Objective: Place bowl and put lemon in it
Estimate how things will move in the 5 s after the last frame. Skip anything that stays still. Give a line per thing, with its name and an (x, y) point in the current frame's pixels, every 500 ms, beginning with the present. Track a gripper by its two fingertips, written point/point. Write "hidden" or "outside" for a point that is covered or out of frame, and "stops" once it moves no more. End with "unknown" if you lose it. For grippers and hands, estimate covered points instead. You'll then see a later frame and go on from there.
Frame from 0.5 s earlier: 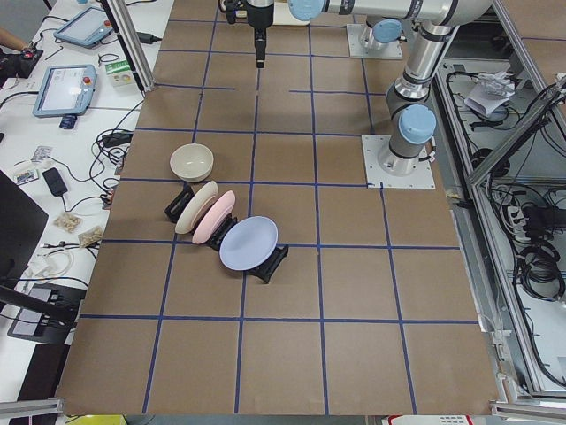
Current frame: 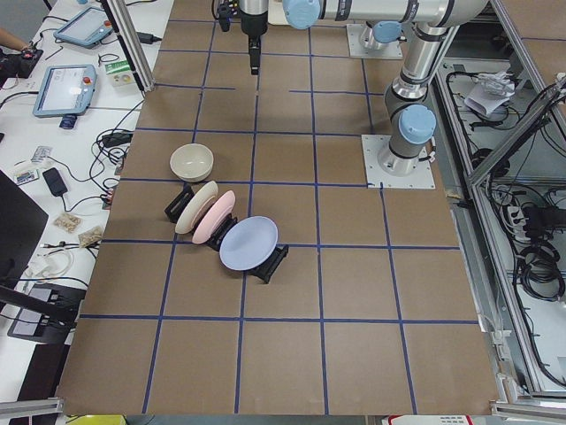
cream bowl: (192, 163) (192, 163) (192, 163) (192, 163) (192, 163) (192, 163) (194, 159) (200, 142) (211, 106) (230, 84) (248, 79)
left gripper: (255, 74)/(255, 71) (231, 109)/(232, 103) (206, 143)/(209, 136) (182, 177)/(186, 168) (184, 180)/(187, 171) (186, 183)/(188, 174) (188, 179)/(190, 174) (195, 160)/(196, 156) (209, 122)/(209, 118) (230, 97)/(230, 94) (249, 91)/(249, 88)

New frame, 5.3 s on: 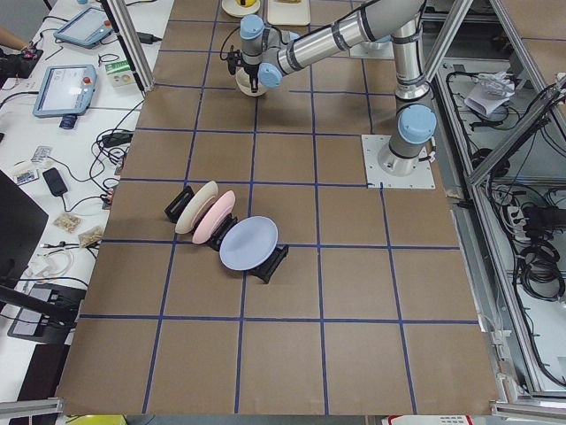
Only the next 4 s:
yellow lemon: (245, 1) (250, 7) (250, 27) (250, 48) (250, 67) (252, 74) (255, 80) stops
left gripper: (254, 93)/(254, 89) (243, 94)/(243, 87) (246, 85)/(246, 79) (250, 75)/(250, 69) (254, 67)/(254, 62) (255, 69)/(255, 64) stops
right gripper: (243, 4)/(247, 0) (247, 11)/(252, 5) (247, 31)/(252, 25) (246, 52)/(253, 46) (246, 71)/(253, 65) (248, 76)/(253, 69) (249, 82)/(254, 73) outside outside

